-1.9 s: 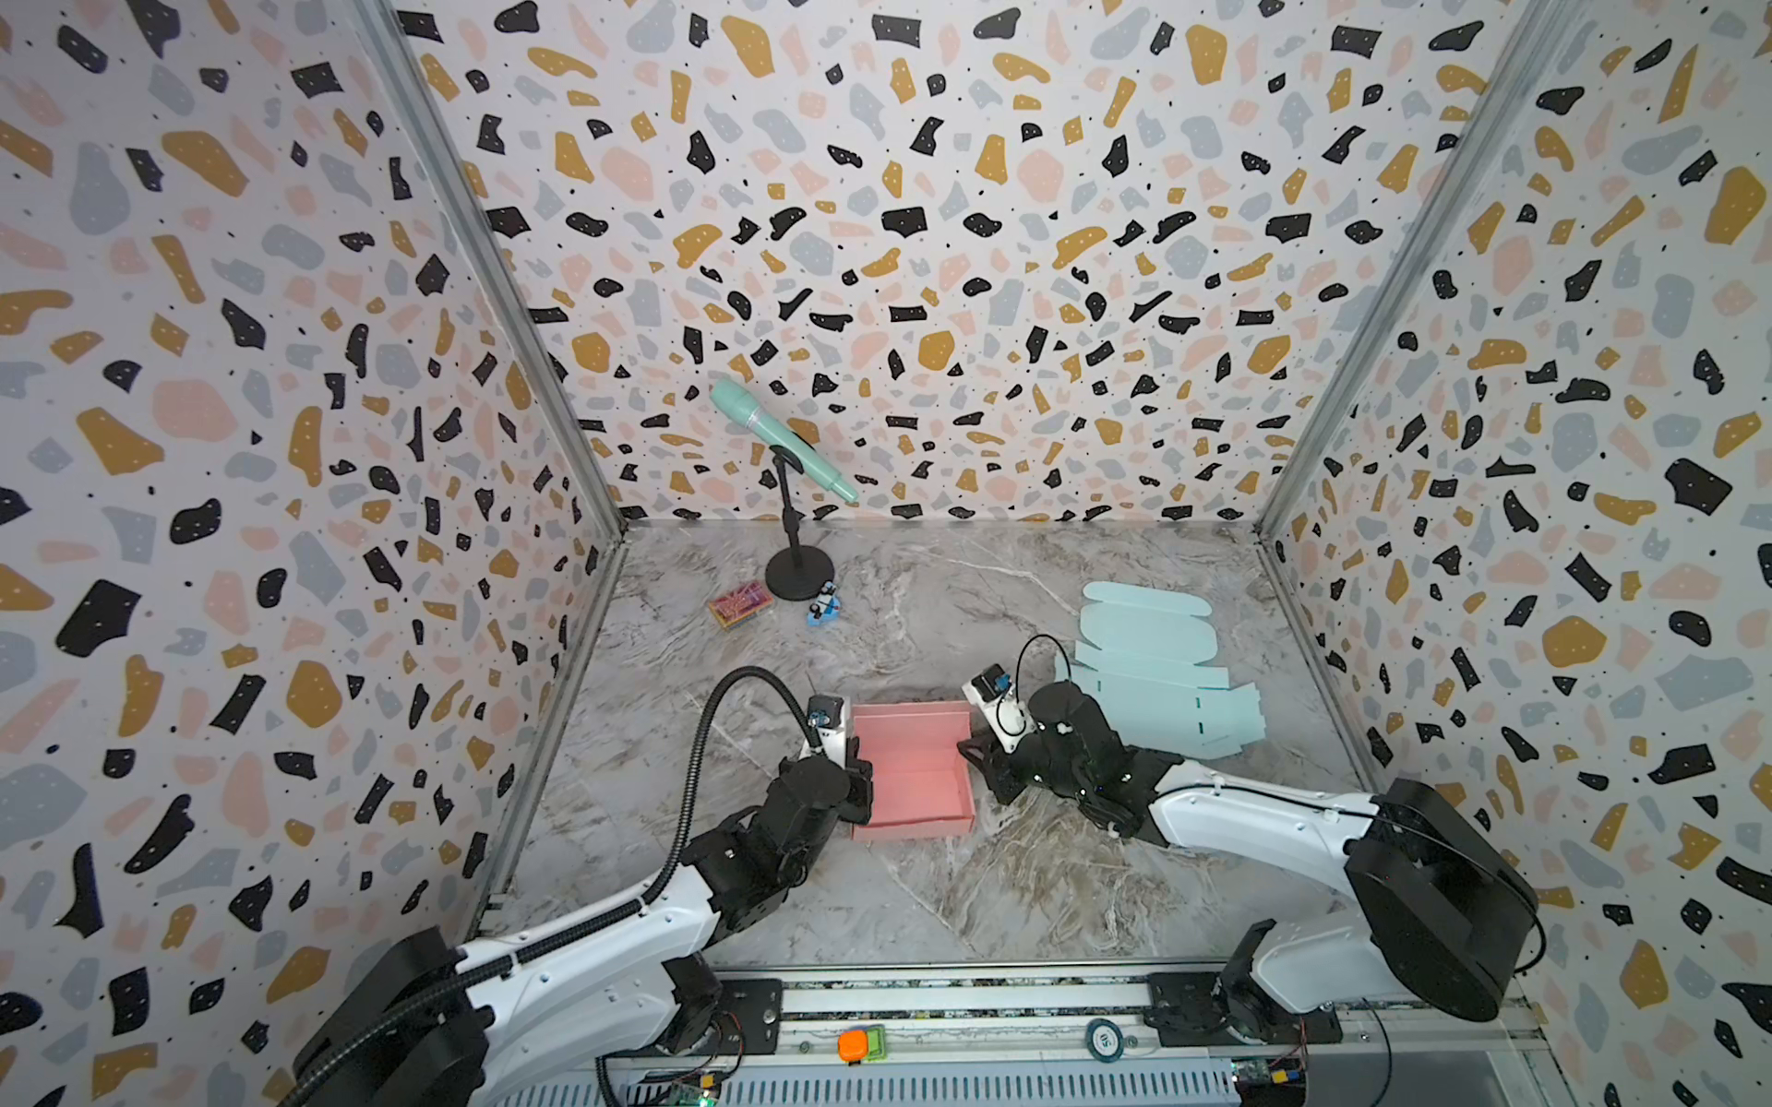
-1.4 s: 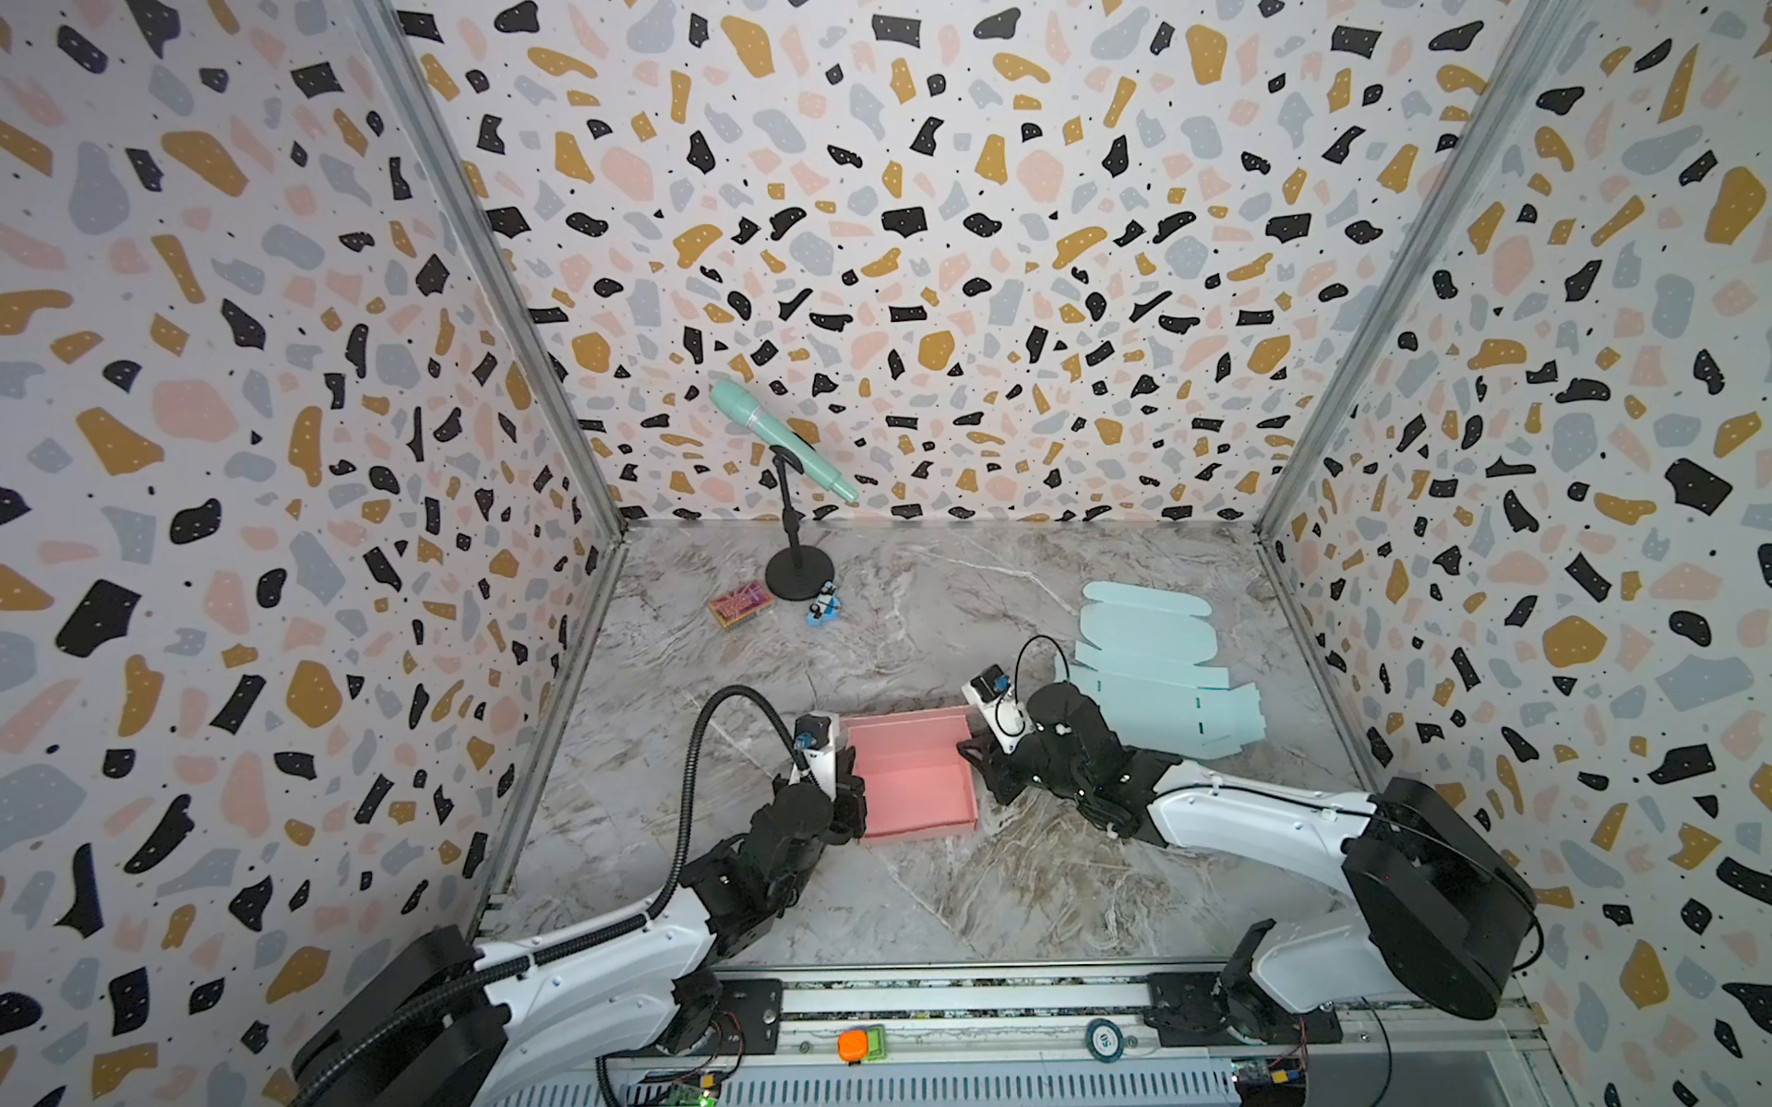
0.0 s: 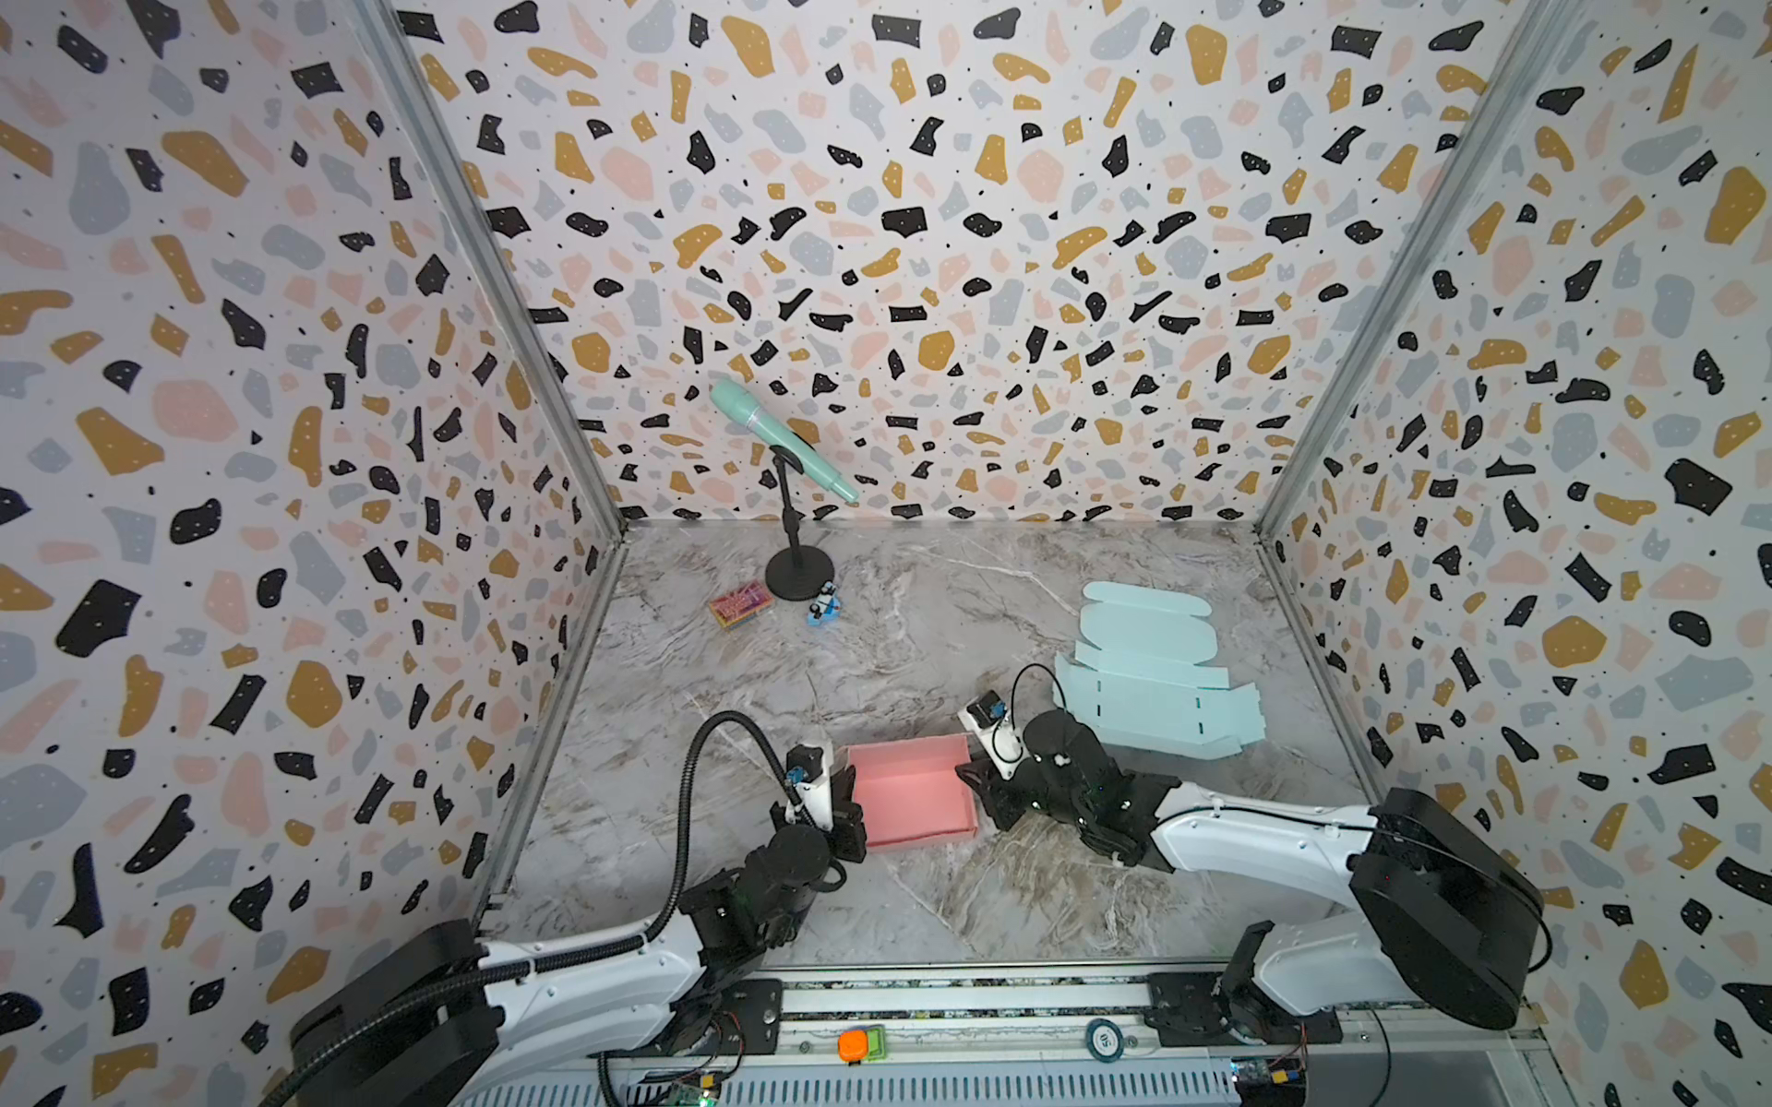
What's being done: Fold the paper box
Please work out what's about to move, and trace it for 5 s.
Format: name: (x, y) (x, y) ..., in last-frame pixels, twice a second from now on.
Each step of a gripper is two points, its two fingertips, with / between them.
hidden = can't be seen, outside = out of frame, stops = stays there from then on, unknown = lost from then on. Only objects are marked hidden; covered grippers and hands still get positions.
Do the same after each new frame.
robot's right gripper: (956, 768)/(964, 760) (957, 777)/(966, 769) (959, 779)/(968, 771) (969, 792)/(978, 784) (1003, 768)/(1018, 758) (989, 781)/(1017, 759) (976, 755)/(1002, 734) (981, 749)/(990, 741) (976, 753)/(984, 746) (969, 762)/(976, 755) (971, 776)/(979, 768)

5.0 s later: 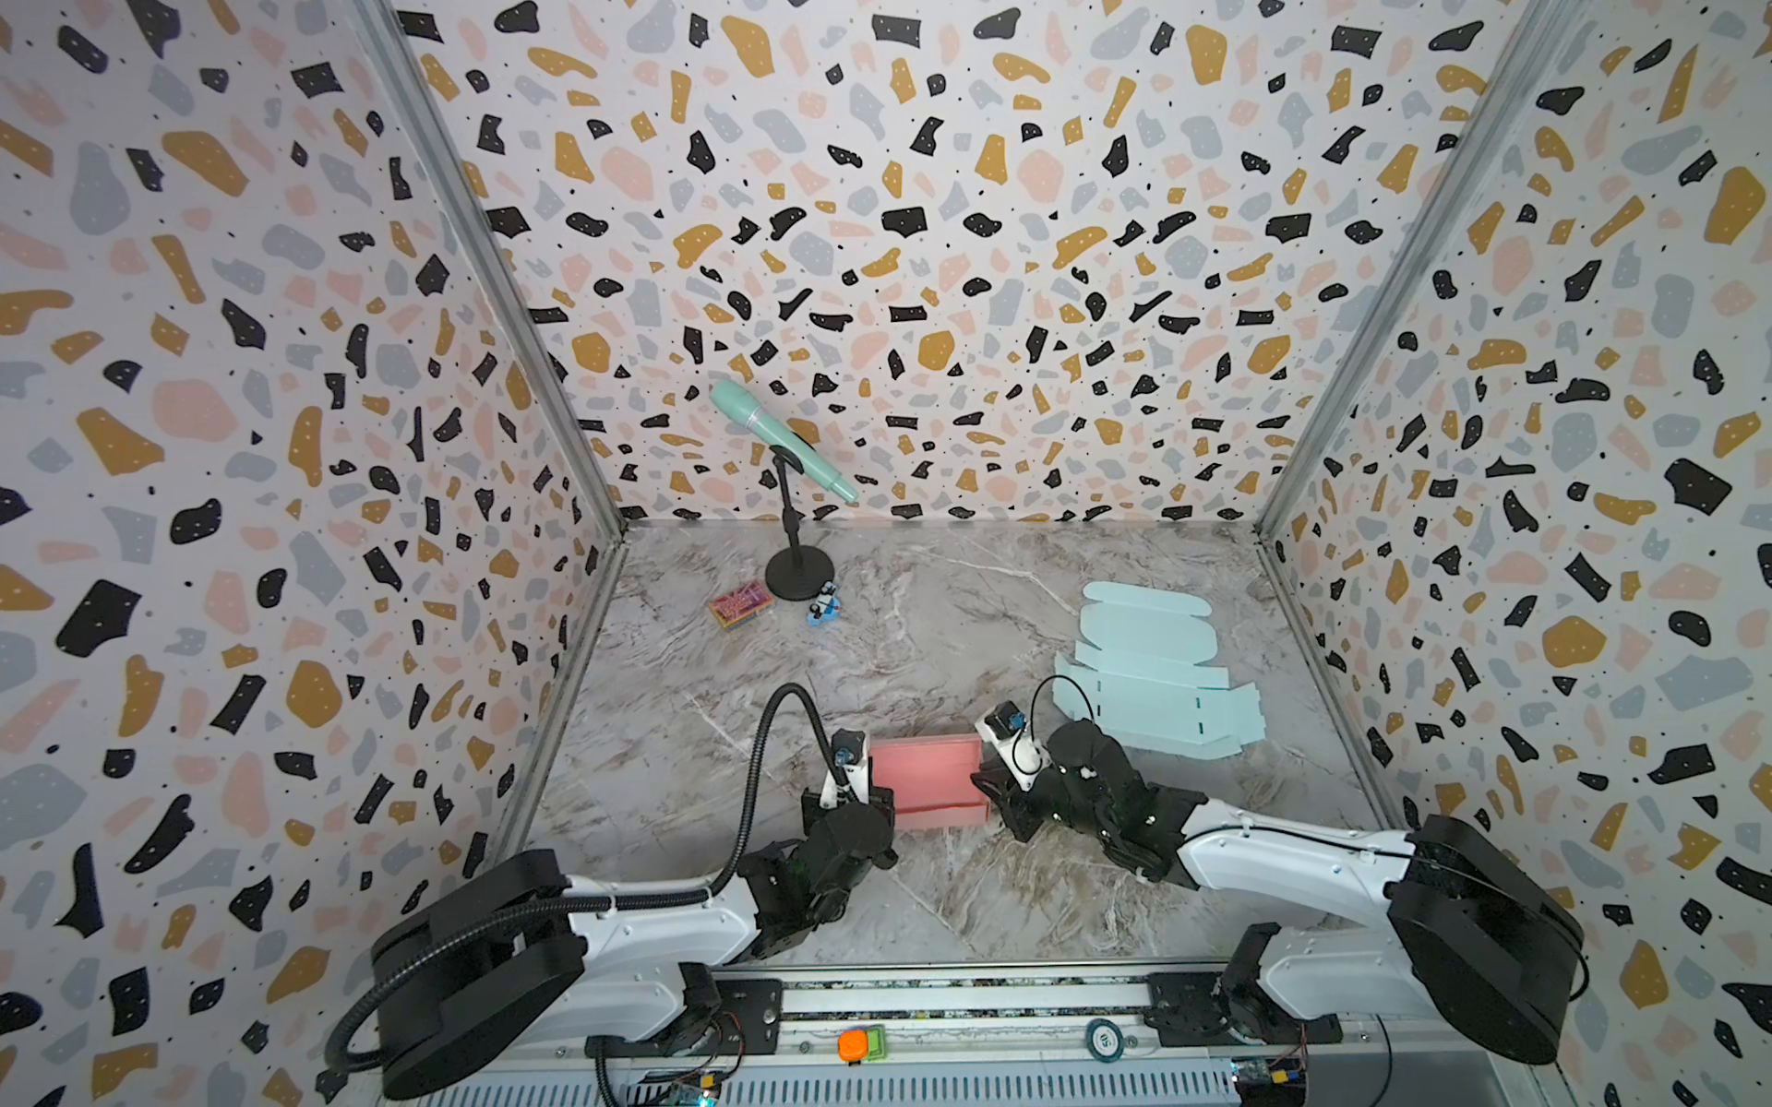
robot's left gripper: (869, 763)/(870, 763) (873, 769)/(874, 769) (870, 788)/(882, 790) (865, 805)/(894, 810) (859, 811)/(922, 829) (848, 791)/(920, 812) (822, 750)/(894, 756) (829, 749)/(893, 750) (841, 763)/(893, 763) (847, 784)/(891, 784) (848, 793)/(888, 792)
robot's right gripper: (971, 776)/(979, 768) (994, 782)/(1006, 772) (1015, 782)/(1029, 771) (1018, 776)/(1034, 765) (1028, 741)/(1048, 728) (995, 727)/(1015, 711) (979, 735)/(998, 719) (980, 758)/(997, 742) (981, 773)/(998, 757) (985, 786)/(1001, 772) (984, 787)/(1001, 773)

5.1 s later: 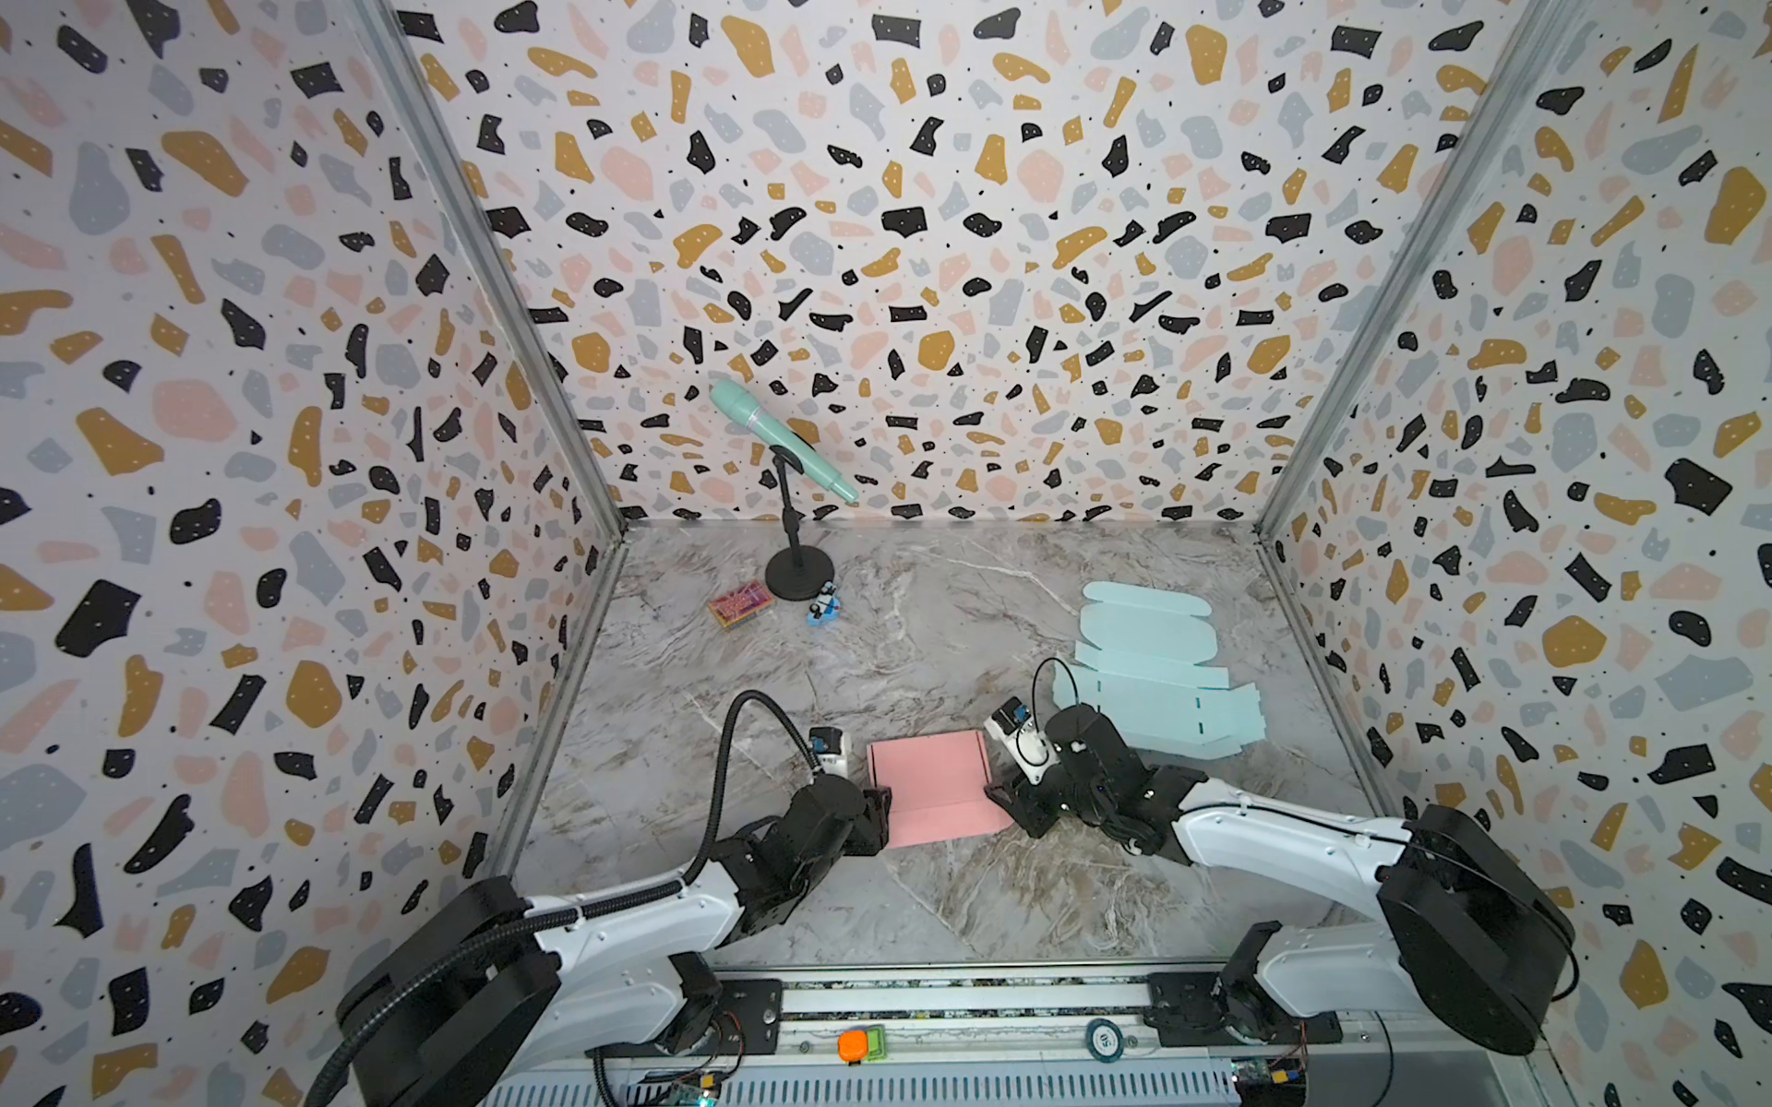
robot's left gripper: (847, 793)/(887, 793) (847, 798)/(884, 798) (842, 794)/(886, 794) (856, 809)/(904, 815) (863, 817)/(911, 824) (870, 826)/(919, 835) (878, 830)/(930, 842) (873, 837)/(919, 845) (876, 838)/(913, 844) (877, 841)/(906, 845) (874, 838)/(899, 842)
robot's right gripper: (986, 787)/(1002, 774) (990, 790)/(1007, 778) (993, 781)/(1013, 768) (985, 809)/(1012, 789) (977, 820)/(1006, 800) (969, 830)/(997, 809) (964, 839)/(993, 817) (964, 840)/(993, 819) stops

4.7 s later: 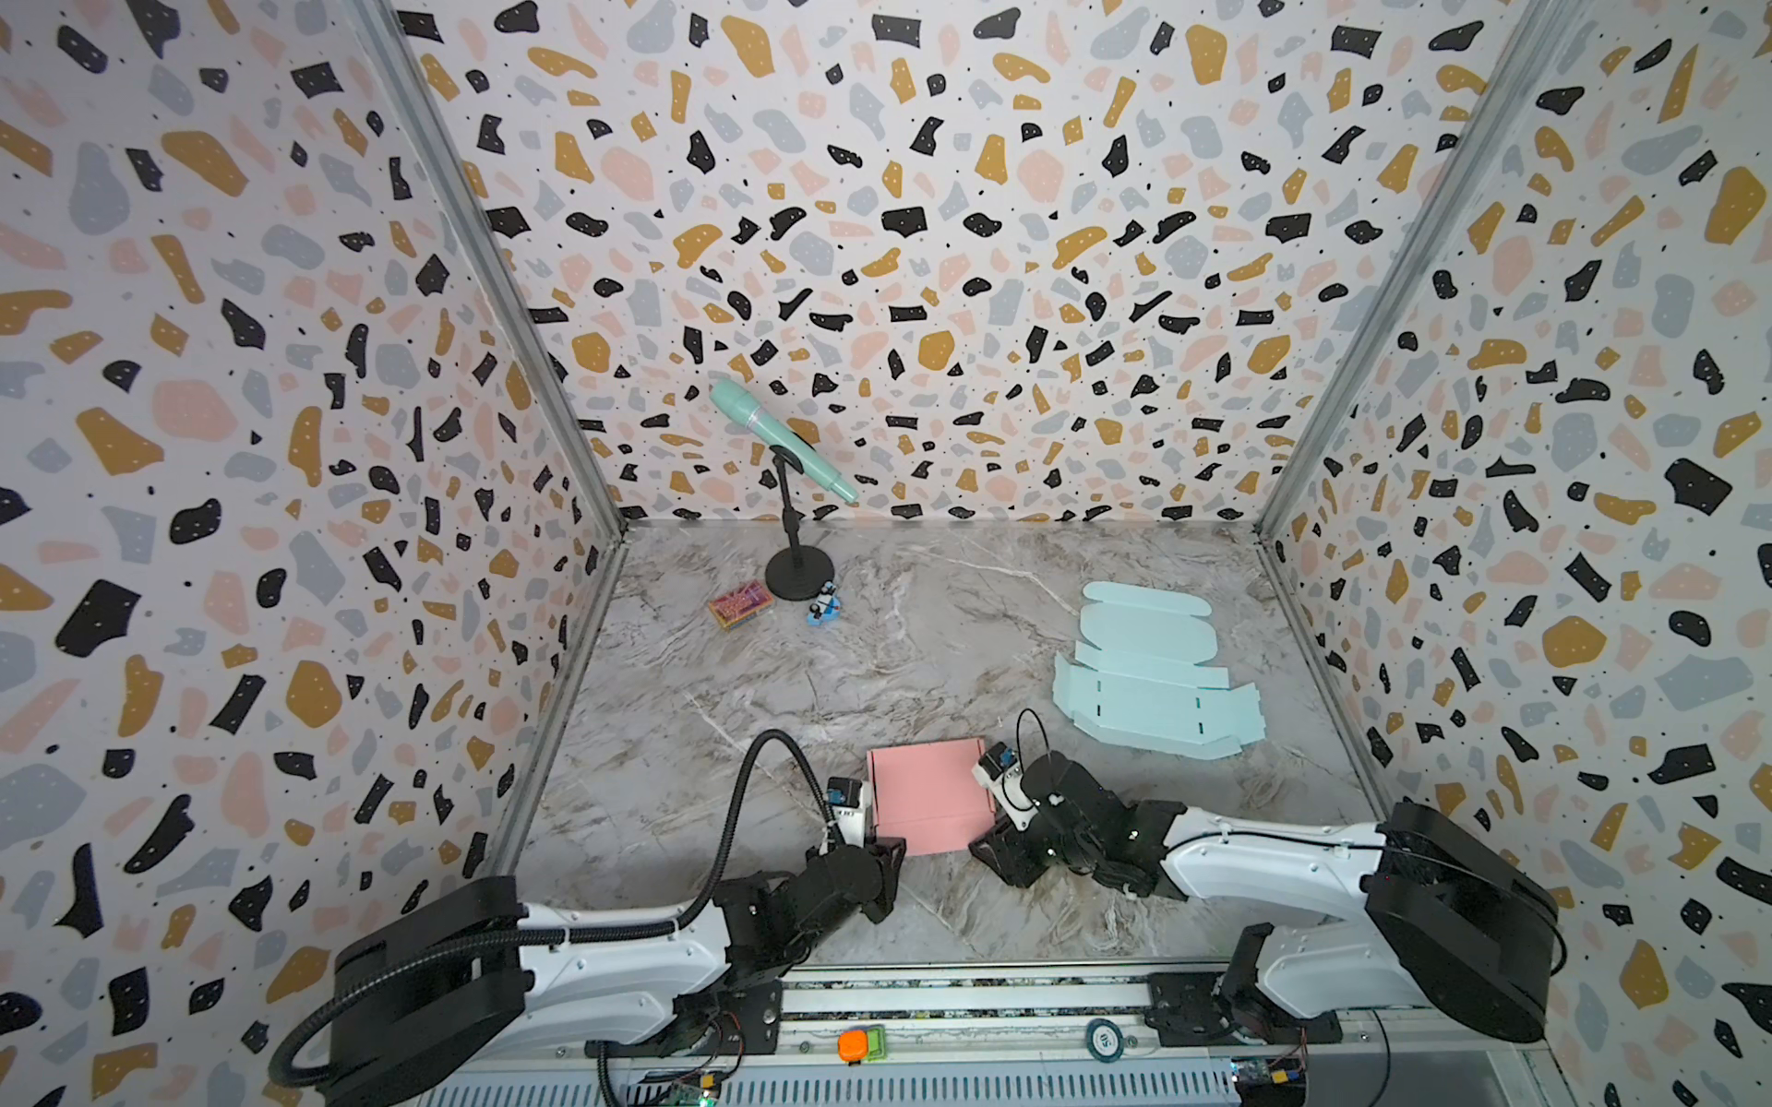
robot's left gripper: (876, 841)/(903, 845) (870, 838)/(895, 841) (873, 833)/(900, 836) (863, 818)/(894, 823) (850, 747)/(892, 751) (884, 726)/(925, 734) (872, 721)/(914, 728) (831, 726)/(875, 727) (851, 744)/(893, 749) (850, 759)/(889, 763) (859, 779)/(895, 784)
robot's right gripper: (967, 846)/(990, 829) (968, 844)/(990, 828) (969, 839)/(994, 821) (973, 830)/(1000, 810) (971, 829)/(1000, 808) (978, 823)/(1007, 806) (976, 809)/(1004, 794) (977, 811)/(1002, 797) (973, 826)/(994, 812) (967, 831)/(986, 817) (958, 832)/(975, 818)

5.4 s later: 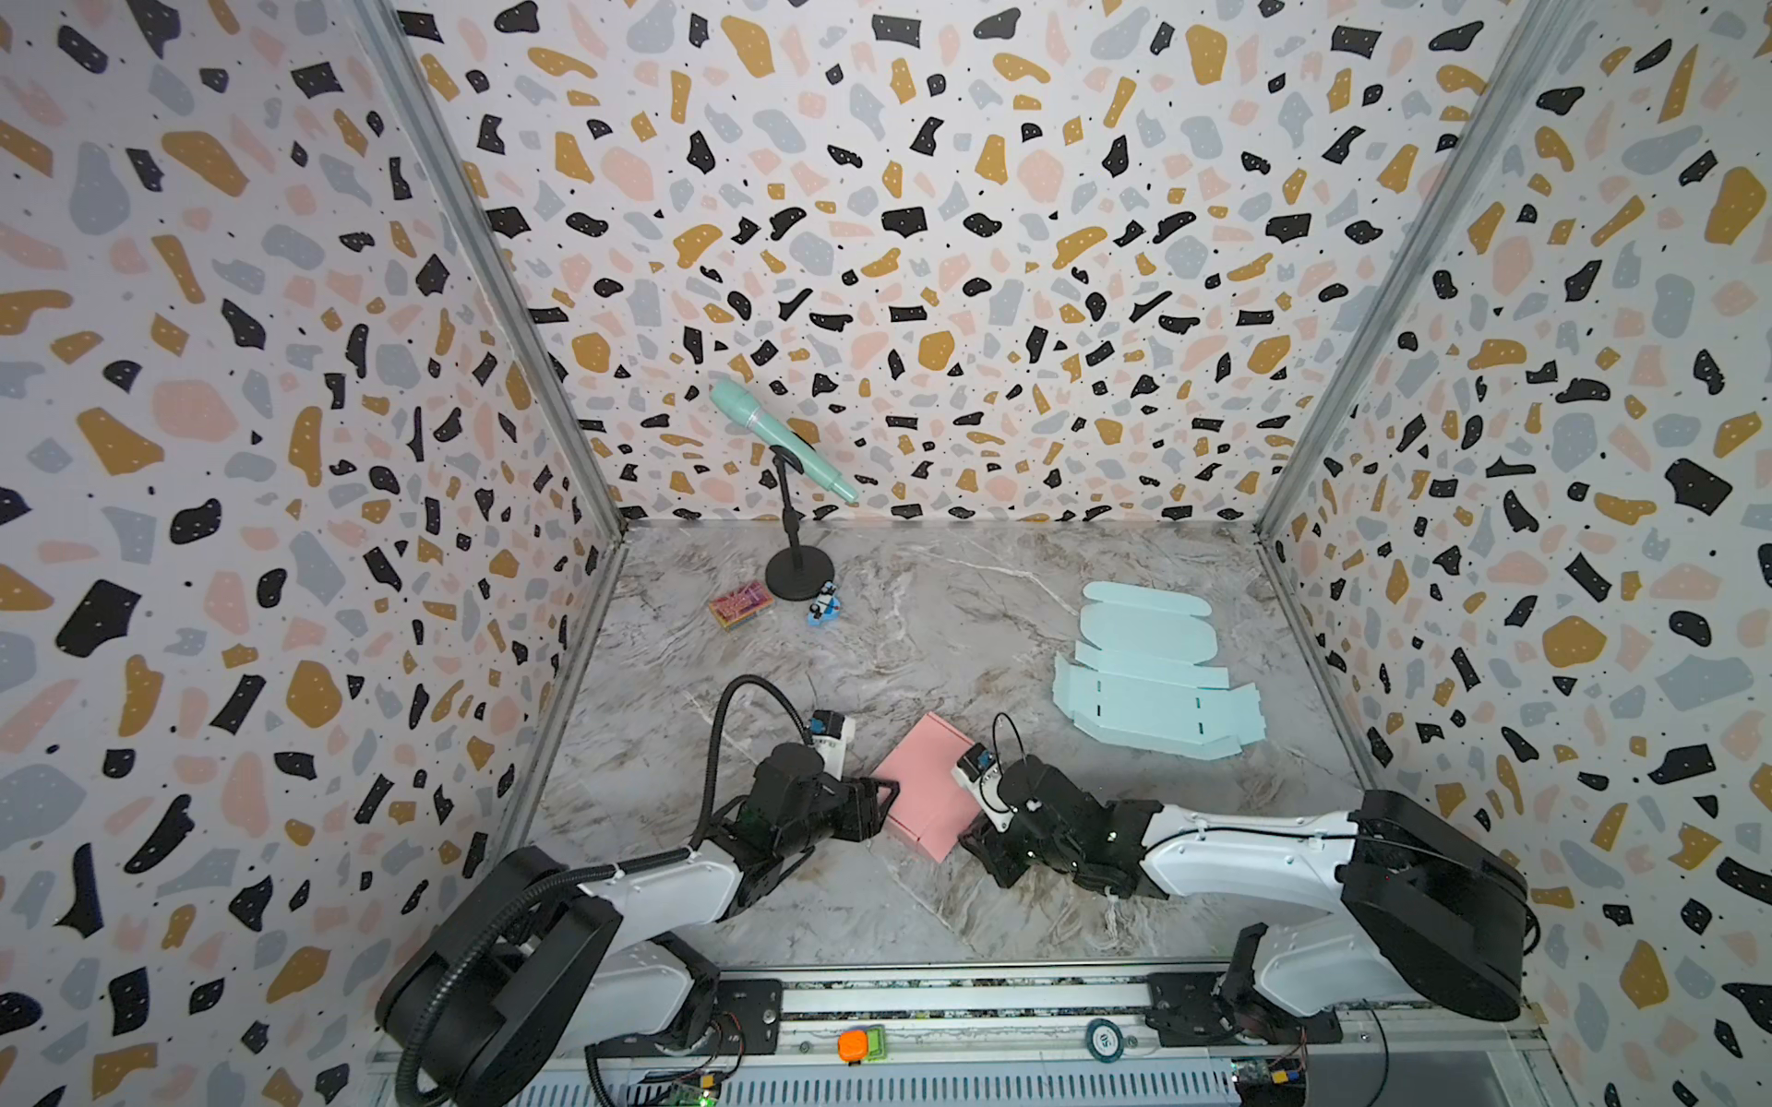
robot's left gripper: (864, 786)/(898, 790) (870, 792)/(900, 796) (873, 794)/(901, 798) (877, 794)/(902, 797) (868, 799)/(892, 802) (860, 805)/(886, 805) (845, 804)/(878, 804) (860, 755)/(894, 756) (886, 750)/(918, 753) (899, 755)/(928, 759) (903, 752)/(928, 755)
robot's right gripper: (957, 837)/(971, 825) (951, 842)/(964, 831) (948, 844)/(961, 832) (942, 846)/(956, 834) (927, 853)/(941, 840) (926, 855)/(941, 840) (948, 823)/(964, 810) (975, 789)/(990, 779) (981, 792)/(996, 783) (974, 788)/(987, 780) (969, 788)/(981, 781)

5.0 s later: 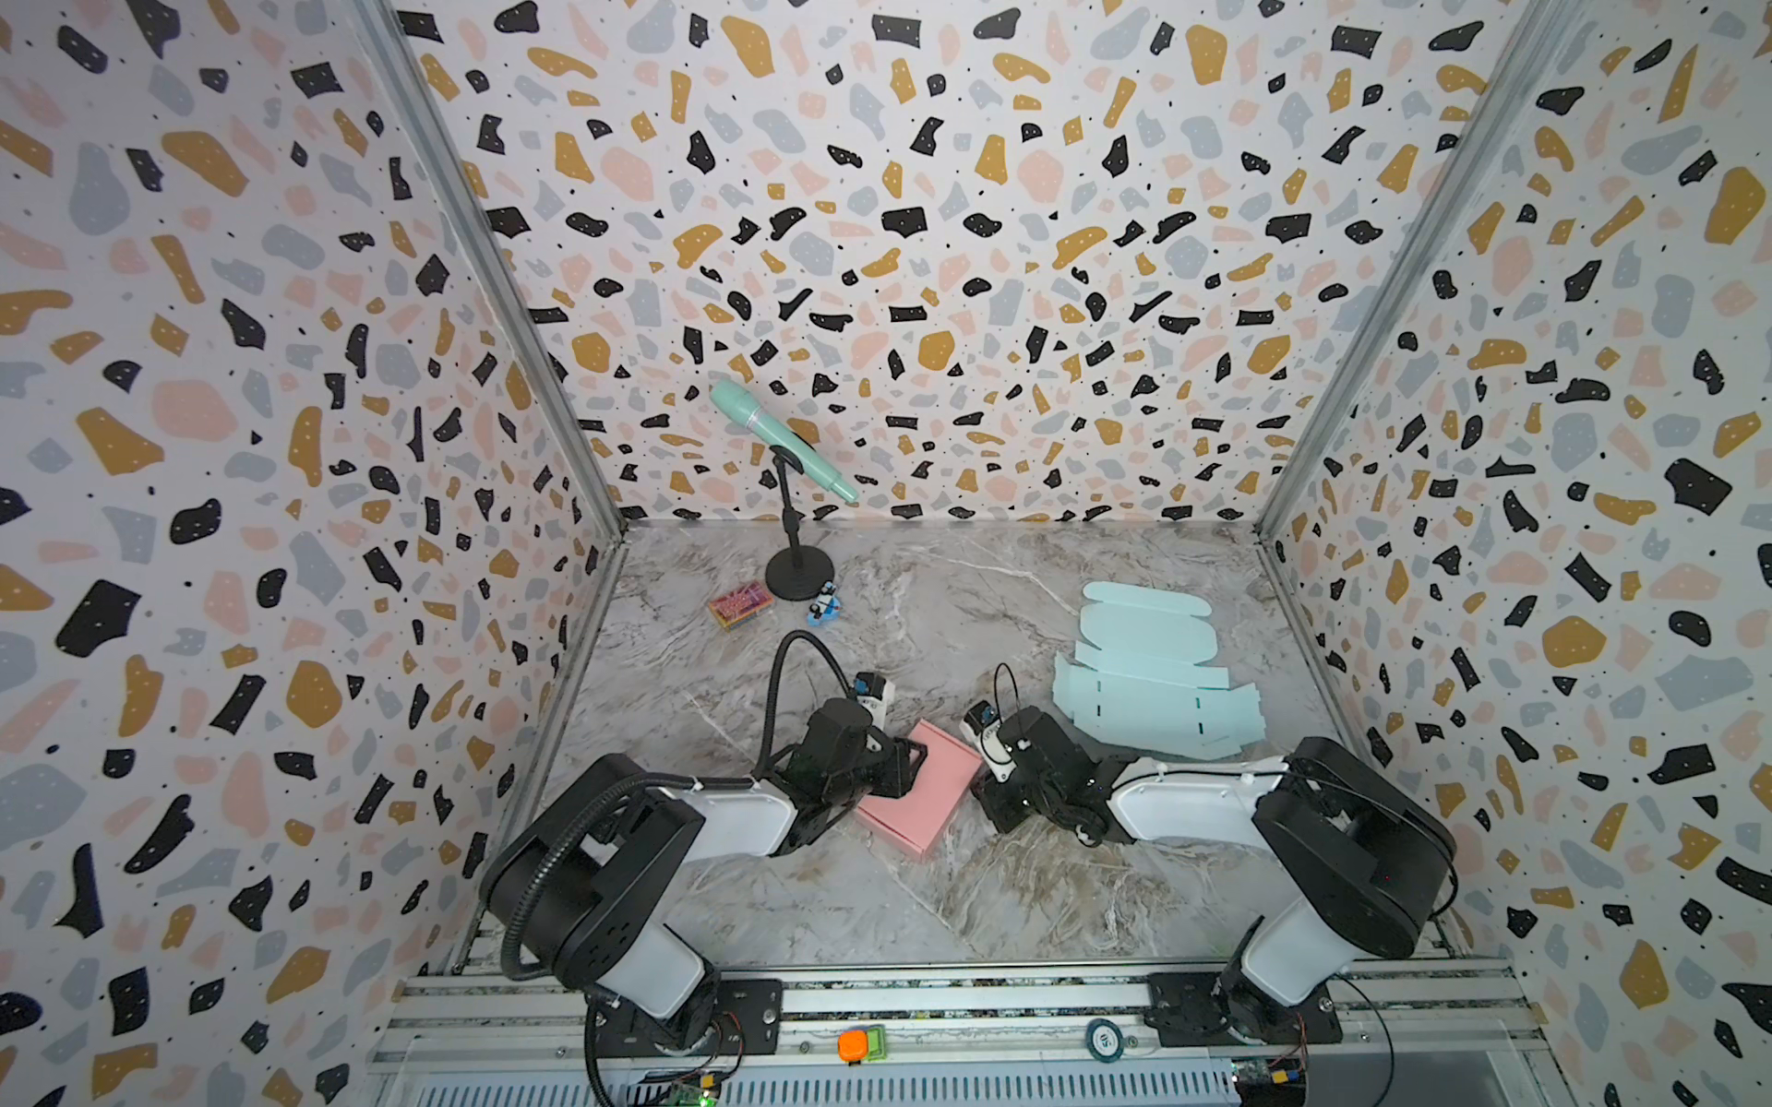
pink paper box: (916, 789) (916, 789) (925, 786) (923, 786) (922, 786) (924, 784) (930, 778) (934, 762) (939, 742) (939, 703) (941, 684)
robot's left gripper: (903, 752)/(928, 755) (894, 737)/(929, 741) (874, 768)/(915, 776) (866, 810)/(908, 818) (876, 826)/(917, 833) (881, 823)/(920, 830) (882, 820)/(920, 825) (880, 788)/(916, 791) (886, 751)/(921, 752) (888, 711)/(920, 711) (893, 676)/(923, 675)
robot's right gripper: (969, 788)/(981, 781) (973, 801)/(987, 792) (982, 787)/(1002, 775) (962, 761)/(995, 743) (951, 756)/(985, 737) (950, 762)/(979, 745) (956, 764)/(981, 750) (958, 760)/(984, 746) (965, 749)/(992, 737) (960, 712)/(988, 703) (961, 680)/(988, 673)

